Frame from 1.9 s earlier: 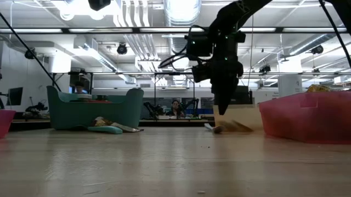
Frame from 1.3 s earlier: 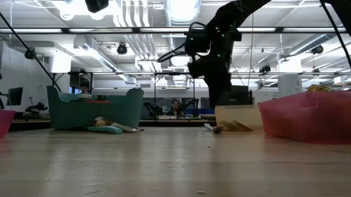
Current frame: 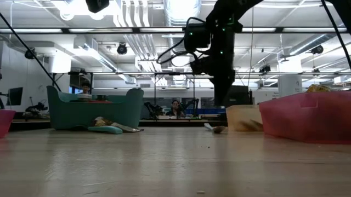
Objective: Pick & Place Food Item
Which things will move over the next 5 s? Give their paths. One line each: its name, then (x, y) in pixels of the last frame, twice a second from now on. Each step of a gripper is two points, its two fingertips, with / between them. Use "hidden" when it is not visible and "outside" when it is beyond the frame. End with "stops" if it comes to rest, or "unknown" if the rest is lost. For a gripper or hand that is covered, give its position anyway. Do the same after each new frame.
metal spoon: (215, 129) (215, 129) (215, 129) (215, 129) (215, 129) (214, 126) (211, 120) (208, 114) (215, 91) (241, 86) (267, 88)
robot's right gripper: (220, 105)/(220, 105) (232, 112)/(232, 112) (225, 107)/(225, 107) (206, 108)/(209, 109) (204, 122)/(212, 122) (209, 133)/(215, 133) (209, 131)/(210, 131) (199, 116)/(200, 116) (202, 92)/(202, 92) (238, 74)/(239, 74) (268, 86)/(269, 86)

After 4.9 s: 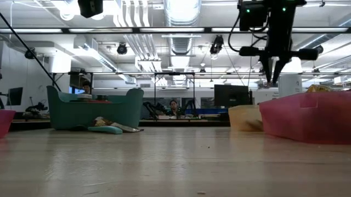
metal spoon: (265, 85) (272, 96) hidden hidden hidden hidden hidden hidden hidden hidden hidden
robot's left gripper: outside outside outside outside outside outside outside (110, 3)/outside (110, 70)/(118, 62) (104, 99)/(113, 96) (96, 110)/(104, 110)
robot's right gripper: (271, 83)/(272, 83) (271, 99)/(272, 99) (270, 112)/(271, 112) (275, 117)/(276, 117) (272, 118)/(279, 118) (264, 118)/(281, 118) (256, 115)/(278, 114) (235, 98)/(253, 95) (219, 84)/(237, 82) (215, 70)/(232, 70) (217, 61)/(234, 61)

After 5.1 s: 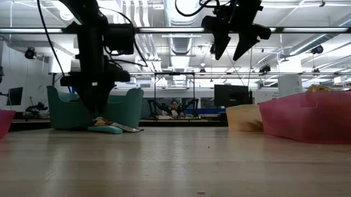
brown snack packet: (117, 125) (121, 126) (125, 125) (129, 113) (138, 82) (148, 52) (153, 24) (155, 2) (157, 0) (158, 0) hidden
robot's left gripper: (94, 112)/(102, 113) (94, 124)/(103, 123) (100, 127)/(107, 126) (105, 126)/(105, 126) (118, 103)/(118, 103) (130, 53)/(130, 53) (144, 19)/(144, 19) outside outside outside outside
robot's right gripper: (217, 60)/(234, 60) (217, 60)/(233, 60) (218, 60)/(233, 60) (218, 60)/(233, 60) (218, 61)/(233, 63) (205, 24)/(219, 38) (190, 5)/(202, 25) outside outside outside outside

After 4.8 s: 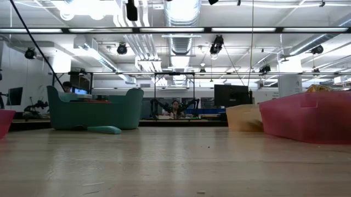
robot's left gripper: outside outside outside outside outside outside outside outside outside outside (111, 52)/(111, 52)

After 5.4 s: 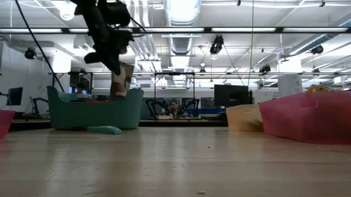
brown snack packet: (121, 81) (128, 99) (126, 106) stops
robot's left gripper: (117, 74)/(117, 74) (124, 93)/(124, 93) (119, 101)/(119, 101) (121, 103)/(121, 103) (118, 104)/(124, 102) (114, 87)/(125, 79) (98, 71)/(93, 62) (95, 87)/(83, 86) (86, 116)/(74, 120) (88, 125)/(77, 128) (90, 132)/(78, 135)

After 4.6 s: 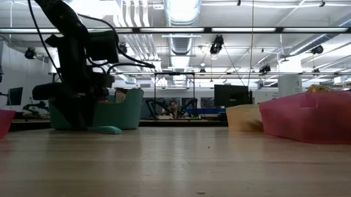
teal-handled serving spoon: (92, 129) (88, 129) (87, 125) (97, 104) (116, 54) (130, 20) (143, 9) (156, 0) hidden hidden hidden
robot's left gripper: (90, 127)/(78, 130) (90, 132)/(78, 135) (83, 134)/(82, 134) (97, 112)/(96, 112) (119, 54)/(119, 52) (141, 24)/(141, 23) outside outside outside outside outside
robot's right gripper: outside outside outside outside outside outside outside outside (183, 3)/(179, 4) outside outside

